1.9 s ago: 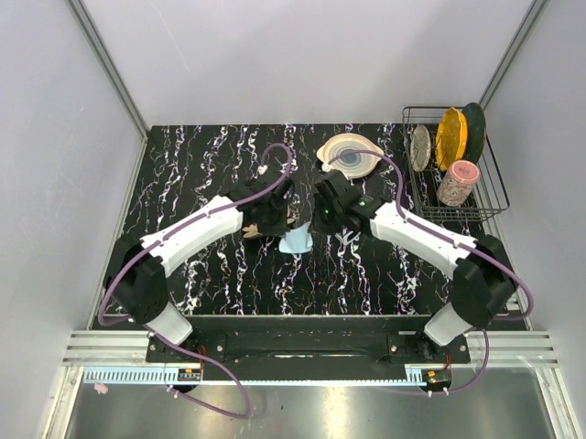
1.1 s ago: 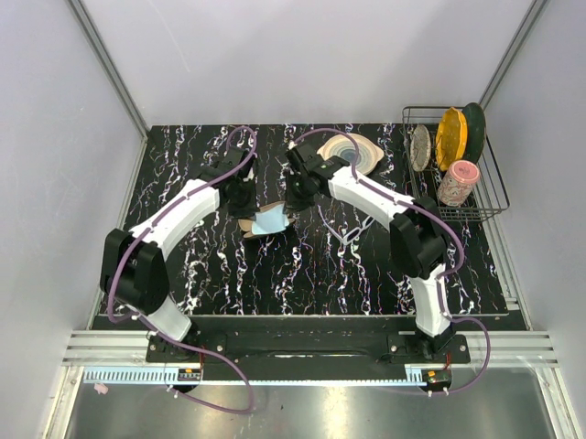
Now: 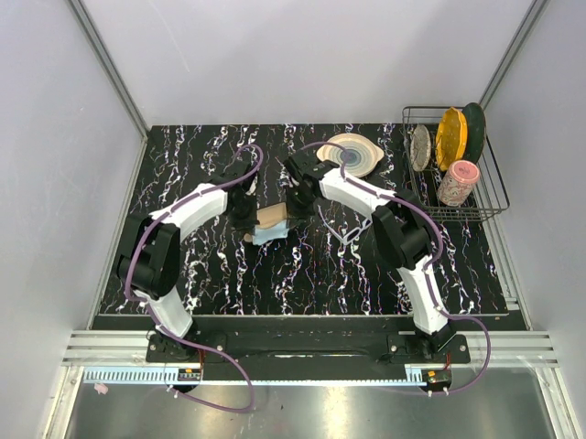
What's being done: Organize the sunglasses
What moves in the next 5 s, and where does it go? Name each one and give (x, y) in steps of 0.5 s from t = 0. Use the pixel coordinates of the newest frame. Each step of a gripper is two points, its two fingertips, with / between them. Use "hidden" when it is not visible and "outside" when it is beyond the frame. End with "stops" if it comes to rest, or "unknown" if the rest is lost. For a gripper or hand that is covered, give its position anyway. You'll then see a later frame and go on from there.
robot's right gripper: (288, 226)/(288, 226) (291, 235)/(291, 235) (289, 234)/(289, 234) (293, 232)/(293, 232) (294, 232)/(294, 232) (294, 227)/(294, 227) (293, 229)/(295, 229) (292, 231)/(297, 231) stops

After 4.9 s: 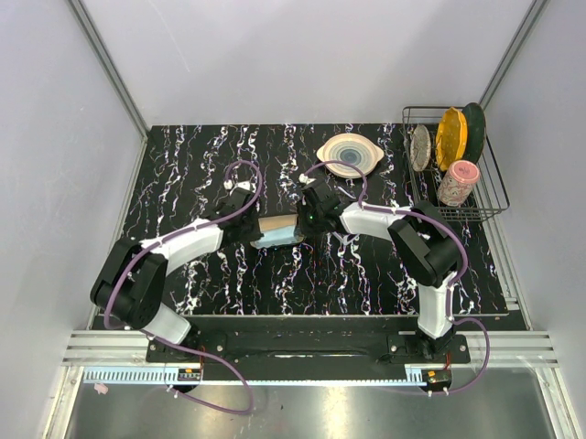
robot's left gripper: (257, 235)/(258, 234) (270, 237)/(270, 237) stops
robot's right gripper: (296, 233)/(299, 233) (296, 234)/(299, 233) (297, 236)/(299, 236) (291, 231)/(294, 230) (292, 233)/(300, 233) (291, 239)/(299, 239) (281, 239)/(289, 239) (280, 233)/(286, 234) (286, 236)/(289, 236) (293, 238)/(299, 237) (296, 232)/(302, 231)

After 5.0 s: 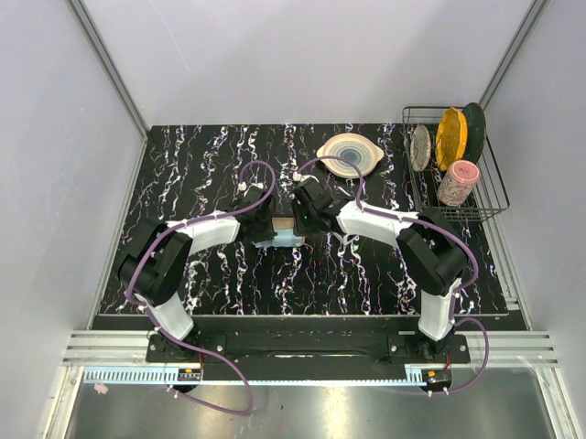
robot's left gripper: (272, 238)/(272, 238) (272, 238)/(272, 238) (272, 238)/(272, 238) (271, 238)/(273, 238) (266, 242)/(270, 241) (252, 242)/(259, 241) (251, 242)/(260, 241) (254, 245)/(263, 244) (261, 244)/(263, 243) (260, 237)/(263, 237) (255, 232)/(261, 230)
robot's right gripper: (295, 232)/(301, 231) (294, 240)/(295, 239) (298, 241)/(299, 241) (289, 233)/(291, 233) (288, 240)/(290, 240) stops

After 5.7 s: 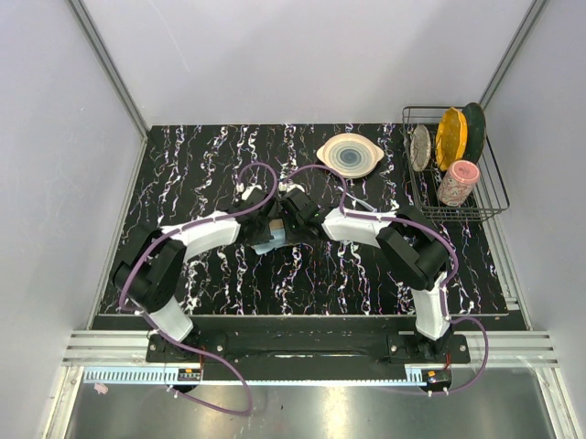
light blue cleaning cloth: (275, 240) (273, 239) (272, 239) (271, 240) (273, 243) (286, 247) (295, 249) (296, 249) stops
glasses case with tan lining: (276, 233) (274, 232) (273, 233) (272, 235) (273, 238) (282, 241) (290, 243) (292, 244) (294, 244) stops
robot's left gripper: (264, 240)/(264, 240) (256, 239)/(257, 239) (248, 238)/(254, 236) (224, 220)/(230, 217) (251, 214)/(254, 213) (266, 240)/(269, 239) (272, 245)/(275, 244) (275, 245)/(278, 245) (275, 246)/(278, 245) (279, 252)/(282, 251) (280, 252)/(283, 251)
robot's right gripper: (287, 240)/(289, 239) (287, 239)/(289, 239) (286, 238)/(287, 237) (286, 238)/(288, 237) (286, 238)/(288, 237) (289, 240)/(292, 238) (289, 237)/(293, 235) (298, 249)/(299, 248) (301, 258)/(302, 258) (302, 265)/(304, 264) (304, 258)/(306, 257)

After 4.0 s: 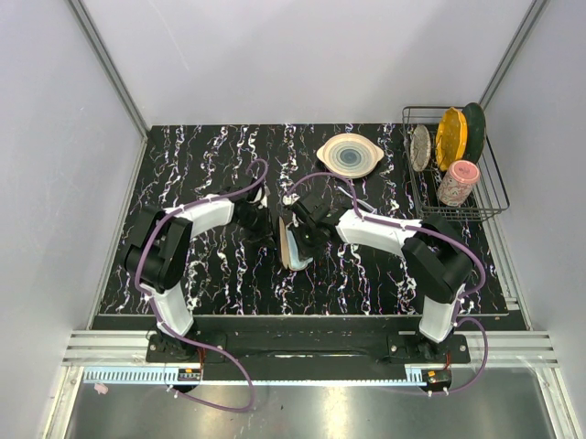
glasses case with tan lining: (294, 244) (295, 245) (297, 245) (298, 245) (299, 245) (299, 245) (299, 245) (300, 246) (300, 246) (302, 248) (305, 250)
robot's left gripper: (275, 246)/(278, 246) (279, 252)/(282, 251) (280, 252)/(283, 251) (282, 254)/(285, 253) stops
robot's right gripper: (301, 259)/(302, 258) (302, 265)/(304, 264) (304, 257)/(306, 257) (307, 252)/(316, 249) (310, 258)/(317, 256) (310, 261)/(316, 259) (302, 253)/(310, 251) (295, 264)/(300, 263) (296, 267)/(300, 265) (297, 266)/(298, 266) (296, 266)/(296, 266)

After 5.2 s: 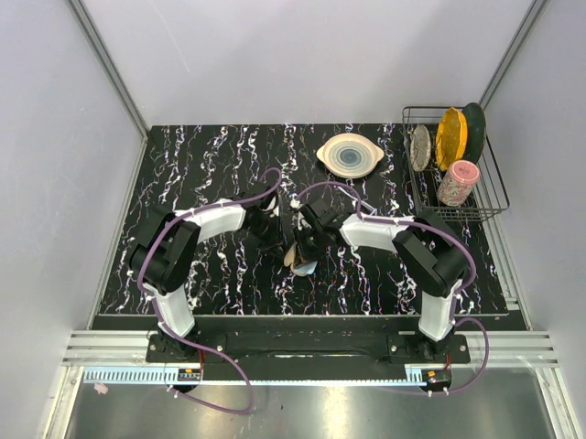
robot's left gripper: (284, 257)/(287, 256) (285, 258)/(288, 257) (286, 259)/(289, 258) (287, 259)/(290, 258) (287, 257)/(290, 256) (288, 256)/(291, 256) (288, 257)/(291, 256) (289, 256)/(292, 255) (284, 256)/(287, 255) (282, 254)/(285, 254) (268, 246)/(272, 245)
robot's right gripper: (296, 266)/(296, 266) (297, 265)/(297, 265) (295, 261)/(295, 261) (296, 261)/(301, 261) (298, 252)/(310, 251) (305, 251)/(306, 250) (306, 254)/(306, 254) (302, 257)/(307, 256) (308, 230)/(316, 229) (308, 214)/(314, 213) (315, 232)/(320, 232)

